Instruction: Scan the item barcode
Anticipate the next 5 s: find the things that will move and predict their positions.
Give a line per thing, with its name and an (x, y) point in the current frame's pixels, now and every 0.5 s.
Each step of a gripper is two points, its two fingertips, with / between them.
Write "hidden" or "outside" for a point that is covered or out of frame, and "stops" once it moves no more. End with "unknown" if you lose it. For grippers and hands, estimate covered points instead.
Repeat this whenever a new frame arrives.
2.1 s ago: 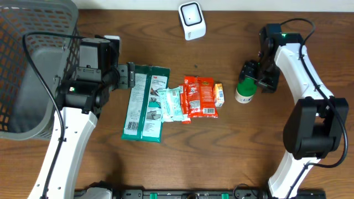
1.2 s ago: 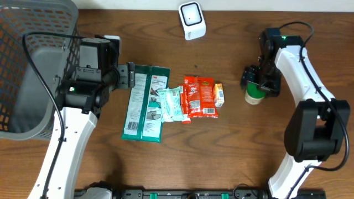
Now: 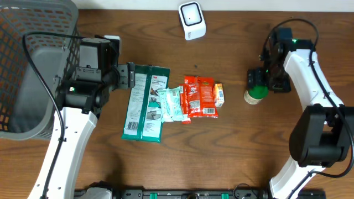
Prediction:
white jar with green lid: (256, 93) (256, 92) (244, 91) (243, 91) stops
robot's right gripper: (248, 89)/(272, 91) (248, 91)/(264, 92) (239, 88)/(253, 92) (232, 87)/(254, 90) (235, 83)/(254, 82) (232, 89)/(251, 85) (234, 94)/(249, 90) (232, 92)/(250, 90) (232, 91)/(251, 89) (232, 92)/(250, 91) (232, 93)/(249, 92)

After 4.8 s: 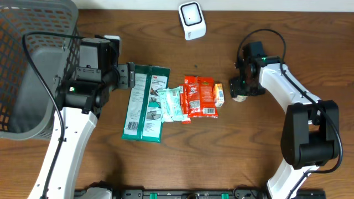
white jar with green lid: (241, 90) (241, 90) (241, 90) (241, 90) (241, 90) (241, 90) (245, 82) (258, 45) (227, 32) (204, 12) (192, 7)
robot's right gripper: (232, 93)/(249, 91) (232, 92)/(250, 91) (233, 93)/(249, 91) (233, 93)/(250, 91) (232, 93)/(250, 91) (233, 92)/(249, 91) (238, 80)/(254, 79) (251, 43)/(271, 44) (218, 31)/(236, 29) (195, 10)/(210, 9) outside

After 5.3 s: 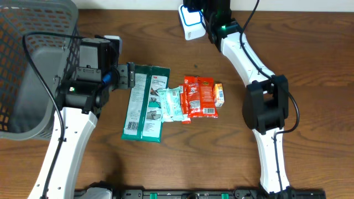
white jar with green lid: (192, 4) (192, 6) (191, 9) (217, 7) (259, 28) (304, 70) (310, 87) stops
robot's right gripper: outside outside outside outside (262, 29)/(278, 34) (302, 70)/(317, 78) (303, 83)/(317, 92) (300, 81)/(324, 94) (305, 55)/(330, 67) (227, 71)/(249, 72) (207, 89)/(207, 88)

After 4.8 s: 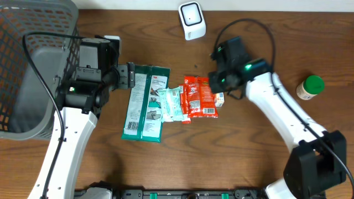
robot's right gripper: (213, 83)/(215, 83) (211, 95)/(211, 94) (224, 91)/(224, 91) (209, 88)/(209, 88) (213, 95)/(213, 95) (234, 95)/(237, 94) (227, 95)/(238, 92) (226, 92)/(234, 90) stops

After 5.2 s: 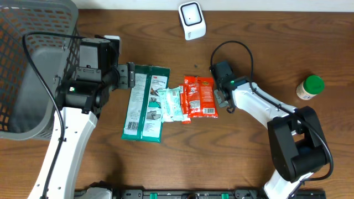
robot's right gripper: (228, 96)/(235, 94) (228, 96)/(235, 94) (229, 95)/(234, 93) (231, 94)/(231, 94) (232, 82)/(232, 82) (232, 84)/(232, 84) (225, 88)/(226, 89) (228, 85)/(232, 88) (238, 70)/(252, 74) (220, 68)/(245, 68) (212, 82)/(232, 82)

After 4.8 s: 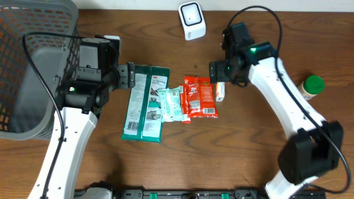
small orange and white box: (220, 90) (220, 90) (220, 90) (220, 90) (221, 90) (221, 90) (221, 90) (221, 90) (221, 90) (223, 75) (225, 54)
robot's right gripper: (212, 77)/(236, 76) (212, 88)/(229, 88) (214, 90)/(227, 90) (214, 90)/(226, 90) (217, 90)/(224, 90) (216, 91)/(226, 91) (216, 92)/(225, 92) (216, 93)/(226, 93) (216, 92)/(226, 92) (219, 91)/(222, 91) (230, 41)/(232, 41)

